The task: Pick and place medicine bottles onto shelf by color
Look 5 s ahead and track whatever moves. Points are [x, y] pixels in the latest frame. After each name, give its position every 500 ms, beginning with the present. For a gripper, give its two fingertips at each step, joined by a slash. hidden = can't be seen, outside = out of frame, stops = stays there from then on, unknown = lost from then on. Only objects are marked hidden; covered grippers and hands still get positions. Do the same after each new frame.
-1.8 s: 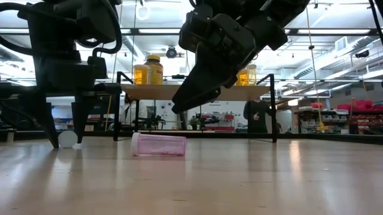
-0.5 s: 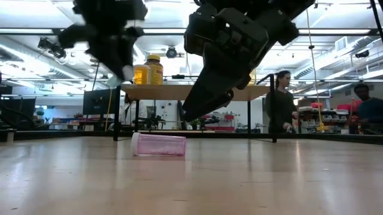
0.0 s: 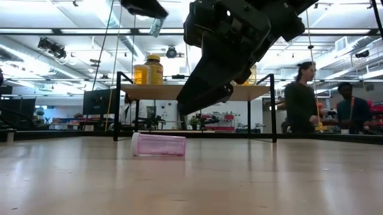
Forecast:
pale blue translucent pill bottle: [157, 25] [163, 40] [164, 50] [163, 52] [167, 58] [164, 62] [160, 70] [158, 74] stops
robot's left gripper: [165, 18]/[166, 15] [169, 32]/[173, 27] [166, 56]/[170, 52] [167, 60]/[172, 57] [168, 53]/[173, 49] [165, 63]/[171, 60] [160, 73]/[166, 71] [158, 73]/[165, 71] [157, 74]/[167, 70] [156, 75]/[168, 72] [151, 75]/[163, 72]
robot's right gripper: [179, 101]/[180, 113] [179, 100]/[181, 110] [176, 100]/[179, 109] [180, 104]/[182, 113] [182, 110]/[185, 118] [179, 106]/[182, 115] stops

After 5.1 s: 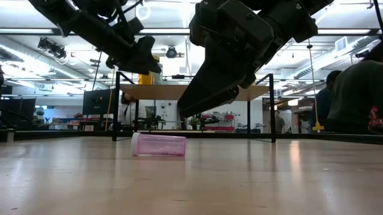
robot's left gripper: [149, 73]/[161, 71] [140, 71]/[151, 68] [136, 42]/[140, 33] [130, 15]/[131, 6] outside outside outside outside outside outside outside
robot's right gripper: [180, 106]/[183, 115] [181, 106]/[184, 116] [170, 76]/[170, 89] [147, 85]/[151, 94] [141, 112]/[150, 112] [139, 125]/[150, 125] [141, 156]/[152, 148] [146, 159]/[154, 151] [131, 156]/[142, 149] [107, 145]/[121, 142] [115, 106]/[129, 111]

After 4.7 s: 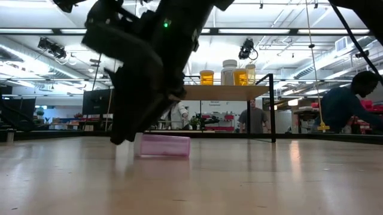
robot's right gripper: [117, 140]/[130, 138] [133, 124]/[145, 126] [143, 142]/[155, 139] [146, 157]/[157, 152] [142, 156]/[153, 150] [144, 155]/[153, 151] [144, 155]/[153, 151] [143, 154]/[152, 150] [134, 135]/[145, 134] [130, 88]/[141, 89] [132, 107]/[146, 111]

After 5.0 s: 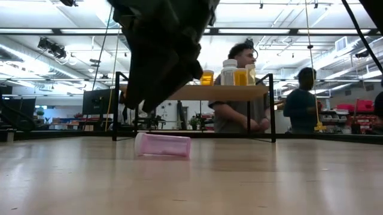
pink translucent pill bottle: [163, 145] [162, 145] [162, 145] [162, 145] [160, 146] [159, 146] [161, 146] [159, 134] [153, 112] [144, 92] [146, 78]
robot's right gripper: [132, 107]/[147, 111] [151, 144]/[165, 142] [135, 151]/[150, 150] [138, 151]/[151, 150] [133, 149]/[145, 149] [136, 150]/[146, 150] [142, 153]/[152, 153] [143, 151]/[152, 151] [135, 98]/[145, 102] [126, 61]/[136, 64] [116, 66]/[128, 71]

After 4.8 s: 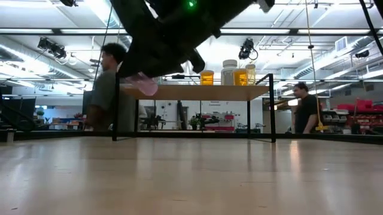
pink translucent pill bottle: [140, 82] [153, 74] [165, 65] [179, 59] [192, 59] [197, 64] [200, 69] [201, 72] [202, 74] [203, 75] hidden
robot's right gripper: [122, 75]/[133, 78] [122, 56]/[133, 63] [155, 42]/[165, 46] [168, 53]/[177, 56] [184, 51]/[193, 54] [189, 59]/[197, 61] [192, 64]/[200, 65] [192, 70]/[200, 71] [193, 73]/[200, 73] [197, 76]/[205, 77] [197, 77]/[208, 78]

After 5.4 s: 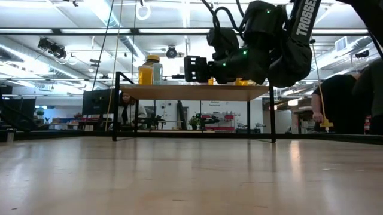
robot's right gripper: [195, 74]/[209, 74] [197, 70]/[212, 70] [204, 57]/[221, 59] [189, 52]/[204, 70] [223, 140]/[234, 151] outside outside outside outside outside outside

